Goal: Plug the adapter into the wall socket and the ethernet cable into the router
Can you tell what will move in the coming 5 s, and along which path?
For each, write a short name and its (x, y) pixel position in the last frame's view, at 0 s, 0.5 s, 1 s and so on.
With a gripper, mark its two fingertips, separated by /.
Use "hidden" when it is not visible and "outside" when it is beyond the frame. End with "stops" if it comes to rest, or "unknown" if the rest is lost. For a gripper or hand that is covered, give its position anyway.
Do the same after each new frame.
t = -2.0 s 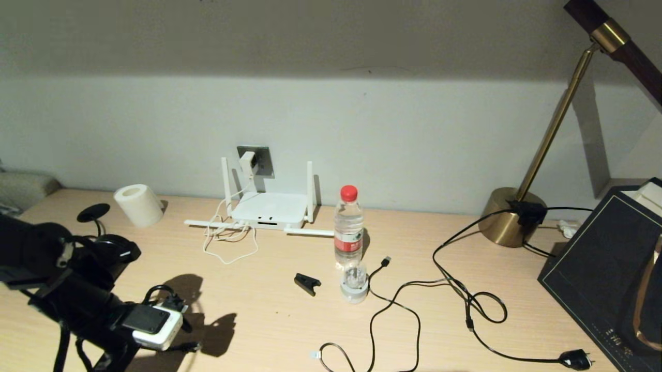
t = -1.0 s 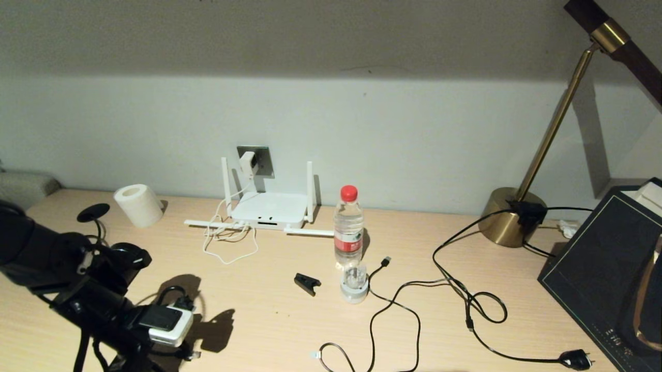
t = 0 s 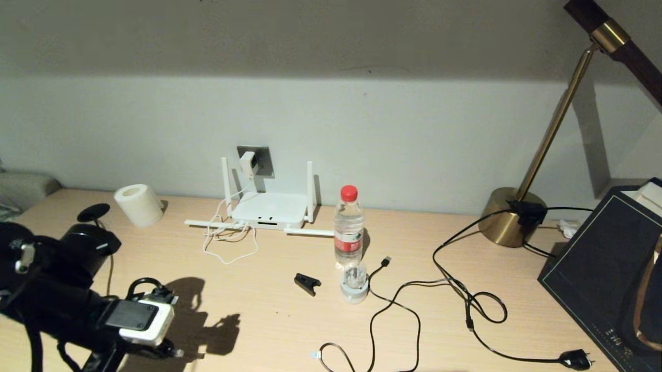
black ethernet cable: (109, 292) (123, 270) (138, 247) (151, 231) (159, 228) (168, 224) (168, 224) (163, 226) stops
robot's left gripper: (171, 346)/(170, 348) (227, 304)/(226, 307) (261, 239)/(261, 241) (282, 209)/(282, 212) (309, 200)/(309, 203) (327, 201)/(327, 204) (330, 204)/(330, 207) (327, 206)/(326, 209) (319, 205)/(319, 208) (320, 207)/(320, 210) (321, 206)/(320, 218)
robot's right gripper: outside outside outside (628, 292)/(629, 287) (484, 220)/(478, 227) (387, 199)/(406, 211) (334, 199)/(361, 209) (312, 202)/(345, 210) (316, 207)/(340, 212) (326, 210)/(328, 210) (326, 210)/(328, 211)

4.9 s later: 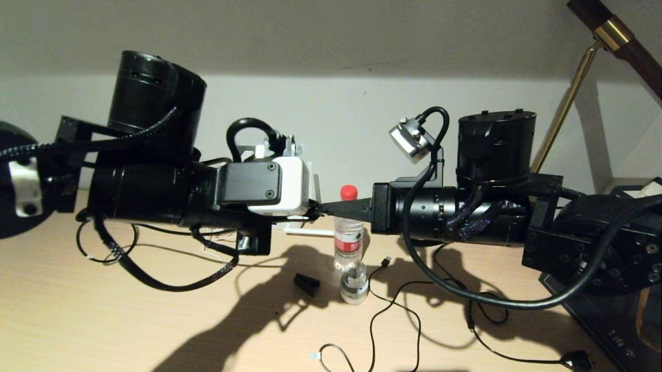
black ethernet cable: (161, 228) (174, 225) (186, 222) (199, 206) (212, 190) (223, 178) stops
robot's left gripper: (321, 208)/(321, 213) (324, 170)/(325, 221) (313, 142)/(322, 214) (329, 107)/(343, 194) (359, 77)/(373, 177) (387, 64)/(398, 168) (388, 69)/(399, 168) (383, 63)/(395, 163) (387, 89)/(394, 147) (391, 126)/(391, 132) (392, 127)/(393, 133)
robot's right gripper: (325, 210)/(328, 210) (328, 208)/(330, 208) (348, 178)/(349, 181) (394, 121)/(394, 127) (398, 123)/(398, 129) (400, 124)/(399, 131) (404, 125)/(403, 131) stops

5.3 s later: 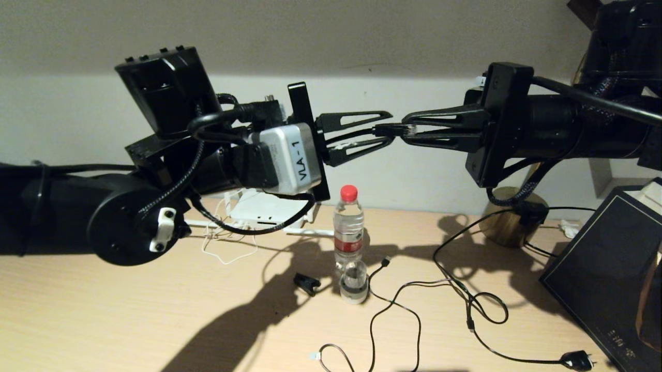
black ethernet cable: (225, 180) (226, 180) (227, 180) (227, 180) (227, 180) (227, 180) (228, 181) (228, 181) (229, 183) (210, 200) (191, 218)
robot's left gripper: (393, 121)/(395, 138) (393, 96)/(400, 167) (390, 86)/(398, 178) (394, 130)/(395, 141) (395, 136)/(395, 138) (392, 115)/(396, 158) (391, 95)/(398, 175) (392, 104)/(398, 170) (395, 137)/(396, 141) (395, 140)/(395, 144) (338, 150)/(339, 154)
robot's right gripper: (405, 126)/(405, 132) (407, 125)/(406, 131) (407, 126)/(406, 133) (407, 126)/(407, 132) (407, 125)/(407, 132) (408, 125)/(407, 132) (409, 126)/(408, 133) (409, 127)/(409, 133) (409, 127)/(408, 134) (410, 114)/(407, 145) (447, 93)/(438, 157)

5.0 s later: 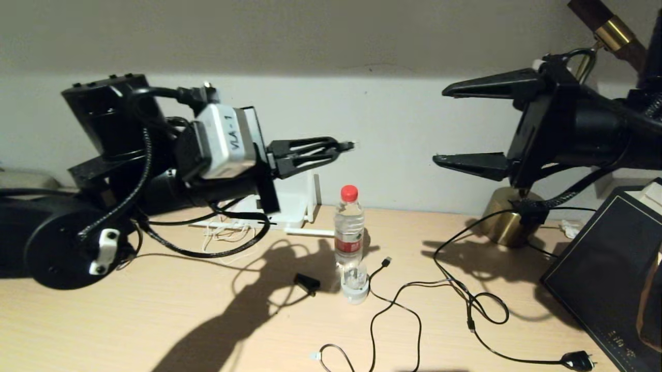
black ethernet cable: (191, 218) (148, 240) (133, 274) (133, 302) (138, 319) (136, 321) (129, 303) (124, 279) (146, 276) (163, 275) (171, 275)
robot's left gripper: (338, 150)/(339, 154) (258, 132)/(260, 133) (233, 181)/(235, 181) (233, 207)/(235, 207) (235, 229)/(237, 229) (237, 232)/(239, 233) (237, 235)/(239, 235) (244, 232)/(246, 232) (245, 231)/(246, 231) (251, 229)/(252, 229) (252, 231)/(254, 231)
robot's right gripper: (447, 93)/(438, 157) (562, 184)/(563, 184) outside outside outside outside stops

